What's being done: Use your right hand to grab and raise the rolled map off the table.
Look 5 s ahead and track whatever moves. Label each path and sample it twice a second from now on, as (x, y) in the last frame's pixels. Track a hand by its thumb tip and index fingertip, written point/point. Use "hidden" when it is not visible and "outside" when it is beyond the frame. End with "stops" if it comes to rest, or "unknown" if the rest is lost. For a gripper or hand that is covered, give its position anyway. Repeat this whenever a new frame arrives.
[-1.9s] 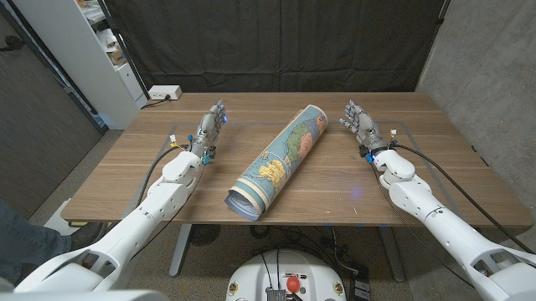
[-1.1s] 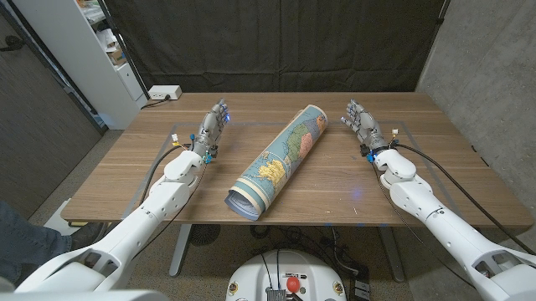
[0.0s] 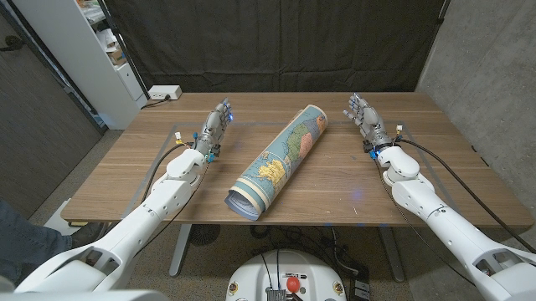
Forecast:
right robot hand: (343, 111)/(355, 94) (343, 109)/(354, 91) (341, 105)/(351, 89) (339, 104)/(348, 88) (337, 102)/(345, 86) (336, 99)/(343, 84) (334, 96)/(341, 81) (332, 95)/(339, 78) (330, 93)/(337, 76) (328, 92)/(335, 74) (324, 90)/(330, 73)

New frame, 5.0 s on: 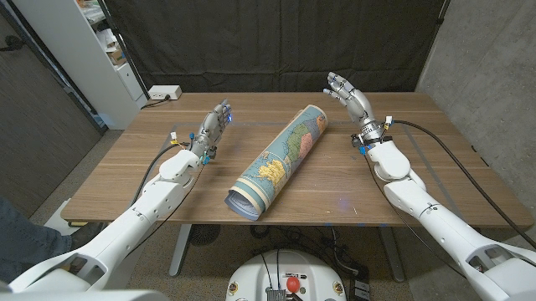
right robot hand: (324, 90)/(330, 73) (321, 88)/(326, 70) (319, 87)/(323, 70) (318, 87)/(322, 68) (317, 90)/(321, 68) (314, 94)/(319, 69) (312, 98)/(316, 71) (310, 102)/(312, 74) (308, 105)/(309, 76) (307, 109)/(307, 79) (307, 112)/(304, 82)

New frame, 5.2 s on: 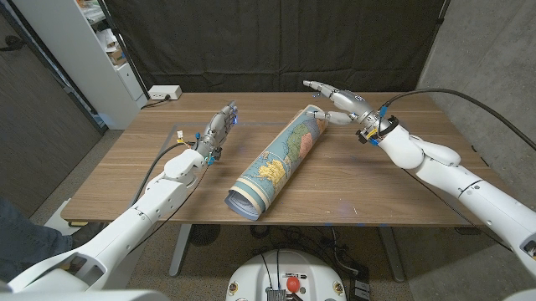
right robot hand: (307, 114)/(303, 83) (307, 117)/(301, 85) (306, 120)/(297, 89) (304, 125)/(295, 95) (304, 130)/(293, 103) (304, 135)/(291, 111) (306, 138)/(290, 116) (307, 142)/(289, 120) (307, 145)/(286, 123) (307, 148)/(284, 124) (306, 150)/(281, 126)

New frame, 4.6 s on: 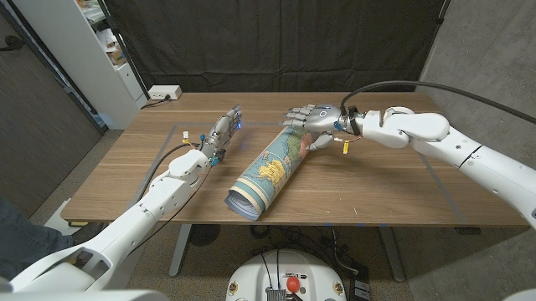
right robot hand: (307, 149)/(283, 124) (305, 151)/(281, 126) (304, 153)/(279, 129) (302, 155)/(277, 134) (303, 157)/(277, 138) (304, 159)/(279, 142) (305, 160)/(280, 146) (304, 159)/(283, 148) (303, 157)/(284, 148) (301, 155)/(284, 147) (300, 150)/(285, 143)

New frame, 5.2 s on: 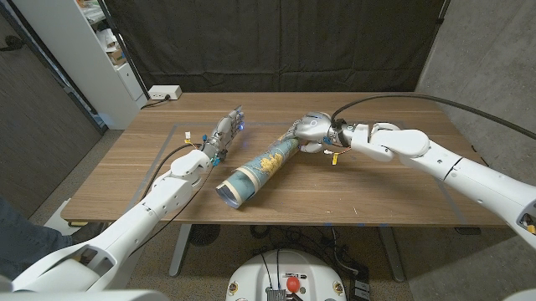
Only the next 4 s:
rolled world map: (273, 158) (267, 147) (267, 145) (266, 142) (266, 137) (268, 131) (271, 124) (273, 120) (273, 114)
right robot hand: (300, 148)/(286, 140) (301, 141)/(288, 132) (301, 135)/(288, 126) (302, 128)/(289, 120) (304, 122)/(289, 113) (307, 114)/(292, 106) (310, 106)/(296, 98) (314, 99)/(299, 92) (316, 92)/(301, 84)

